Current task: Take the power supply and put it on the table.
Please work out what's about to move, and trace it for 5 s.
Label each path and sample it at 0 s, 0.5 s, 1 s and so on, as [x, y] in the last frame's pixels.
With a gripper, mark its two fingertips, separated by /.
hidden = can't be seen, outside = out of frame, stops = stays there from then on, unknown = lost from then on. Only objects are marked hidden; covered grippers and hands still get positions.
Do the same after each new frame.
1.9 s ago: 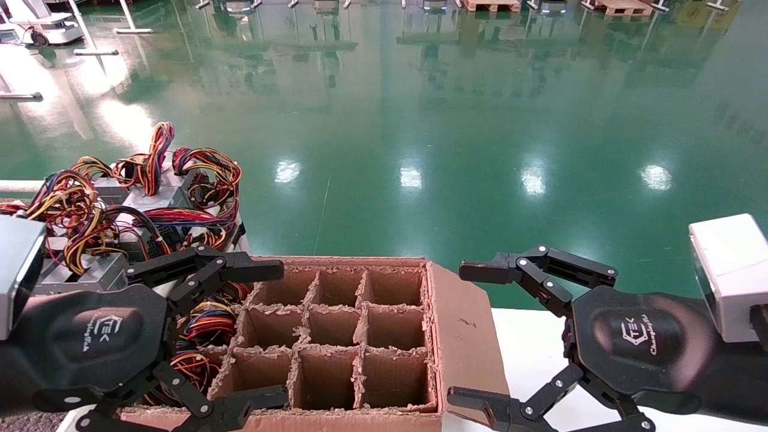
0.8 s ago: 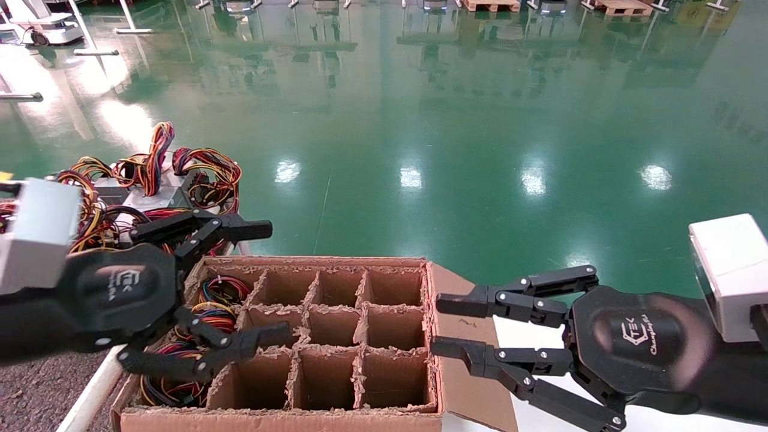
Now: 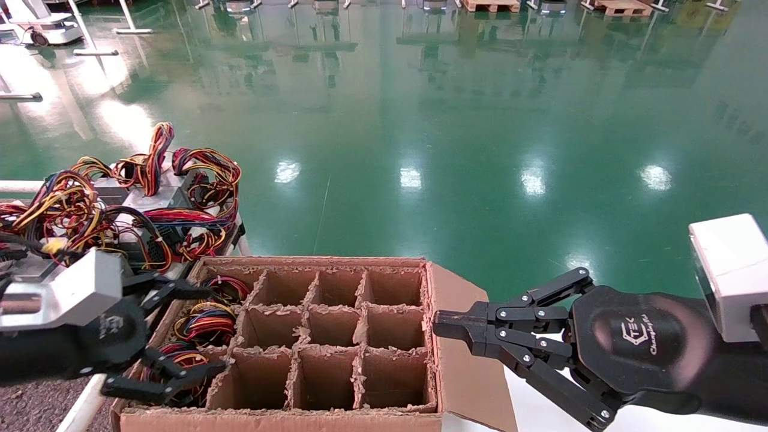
grey power supply with coloured cables: [182, 382] [182, 382] [182, 382] [182, 382] [183, 383] [186, 373] [183, 336] [157, 305] [112, 306] [67, 307] [25, 307]
robot's left gripper: [237, 351]/[228, 292] [209, 373]/[199, 315] [200, 376]/[189, 325] [192, 368]/[185, 337] [196, 361]/[194, 351] [205, 331]/[203, 328] [182, 244]/[181, 242] [126, 141]/[124, 138] [19, 79]/[16, 75] outside outside
robot's right gripper: [472, 313]/[472, 308] [472, 315]/[472, 306] [473, 329]/[475, 294] [482, 352]/[485, 277] [490, 364]/[492, 270] stops

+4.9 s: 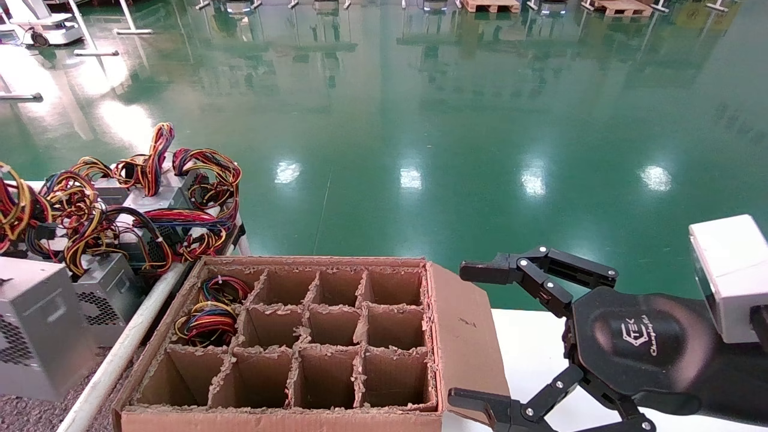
grey power supply with coloured cables: [22, 307] [38, 306] [56, 306] [56, 316] [53, 322] [50, 327] [48, 329] stops
robot's left gripper: outside outside outside [7, 208]/[4, 206] [18, 226]/[16, 224] [19, 230]/[14, 226] [24, 236]/[4, 219] [27, 249]/outside [21, 244]/outside [2, 130]/outside [12, 57]/outside

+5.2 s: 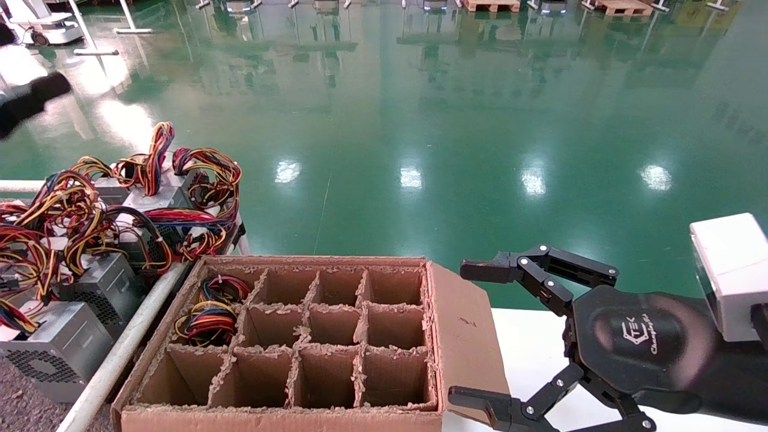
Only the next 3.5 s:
robot's left gripper: [56, 81]/outside [151, 149]/[114, 92] [224, 230]/[203, 162] [279, 333]/[272, 243] [296, 384]/[296, 281] [291, 369]/[289, 270] [290, 364]/[287, 267] [289, 363]/[286, 265]

